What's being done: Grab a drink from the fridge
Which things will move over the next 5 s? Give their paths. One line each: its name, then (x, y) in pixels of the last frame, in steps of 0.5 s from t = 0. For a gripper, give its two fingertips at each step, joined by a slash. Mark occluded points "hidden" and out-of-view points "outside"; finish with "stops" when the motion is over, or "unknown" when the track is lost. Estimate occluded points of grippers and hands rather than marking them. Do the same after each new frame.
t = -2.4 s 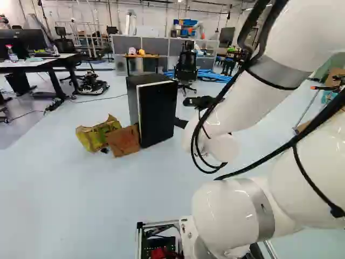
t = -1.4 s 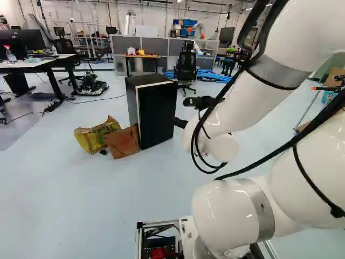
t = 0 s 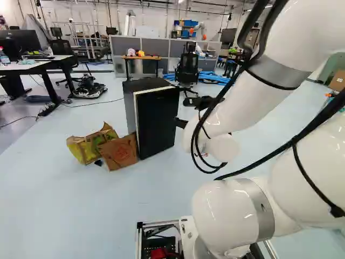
black mini fridge door: (157, 122) (162, 125) (168, 128) (175, 130) (182, 131) (188, 133) (194, 135) (199, 137) (199, 140) (201, 142) (201, 142)

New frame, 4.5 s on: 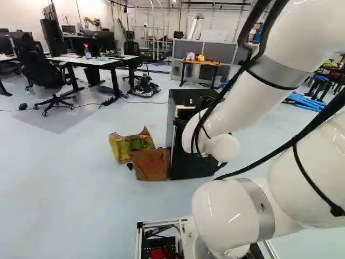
robot's right gripper: (177, 117)/(200, 117) (177, 117)/(200, 117) (174, 115)/(197, 115) (174, 111)/(196, 113) (174, 109)/(196, 112) (176, 110)/(198, 113) (176, 110)/(197, 113) (175, 111)/(196, 114) (174, 114)/(195, 116) stops

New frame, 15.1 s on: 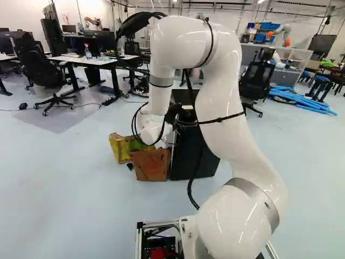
black mini fridge door: (201, 142) (201, 146) (201, 149) (202, 152) (203, 154) (205, 157) (209, 160) (213, 163) (220, 165) (229, 166) (238, 165)
robot's right gripper: (180, 111)/(197, 121) (182, 115)/(199, 125) (184, 116)/(202, 126) (187, 119)/(206, 130) (192, 124)/(211, 136) (198, 129)/(219, 142) (207, 133)/(229, 147) (217, 136)/(238, 153) (227, 136)/(244, 156) (237, 139)/(250, 160) (247, 138)/(255, 160)

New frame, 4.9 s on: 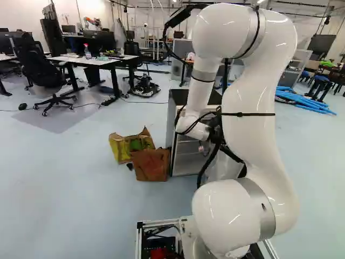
black mini fridge door: (236, 166) (244, 165) (251, 163) (256, 162) stops
robot's right gripper: (245, 138)/(254, 160) (256, 137)/(261, 159) (267, 137)/(267, 158) (274, 136)/(271, 157) (268, 131)/(274, 153) (261, 126)/(275, 146) (253, 123)/(273, 140) (245, 120)/(268, 135) (238, 120)/(262, 133) (231, 125)/(255, 135) (218, 128)/(241, 135)

